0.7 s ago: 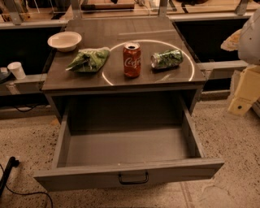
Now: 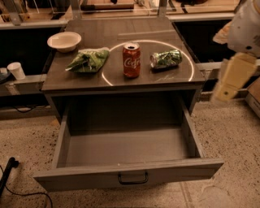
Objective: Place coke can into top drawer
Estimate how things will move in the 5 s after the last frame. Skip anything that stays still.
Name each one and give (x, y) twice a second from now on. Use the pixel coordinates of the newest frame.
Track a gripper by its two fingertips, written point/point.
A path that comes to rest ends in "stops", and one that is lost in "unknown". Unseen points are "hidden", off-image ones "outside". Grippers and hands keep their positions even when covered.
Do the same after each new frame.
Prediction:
red coke can: (132, 60) (132, 60) (132, 60) (132, 60) (132, 60) (131, 60) (128, 62) (127, 62) (124, 63) (117, 79) (121, 95)
yellow two-finger robot gripper: (217, 104)/(214, 39) (178, 80)/(178, 28) (145, 69)/(148, 25) (131, 70)/(137, 29) (123, 69)/(131, 34) (120, 67)/(128, 41) (119, 63)/(123, 49) (119, 63)/(122, 49) (117, 64)/(119, 50) (110, 83)/(112, 62) (113, 100)/(115, 78)

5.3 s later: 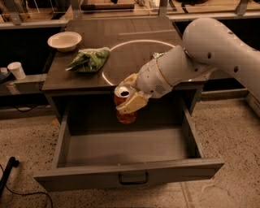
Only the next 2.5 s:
red coke can: (126, 104) (126, 110) (123, 121) (120, 128) (120, 131) (121, 134)
yellow two-finger robot gripper: (117, 110)/(118, 88) (117, 116)/(118, 95) (115, 127)/(116, 107) (113, 134)/(114, 115) (113, 137)/(115, 118) (114, 140)/(115, 121)

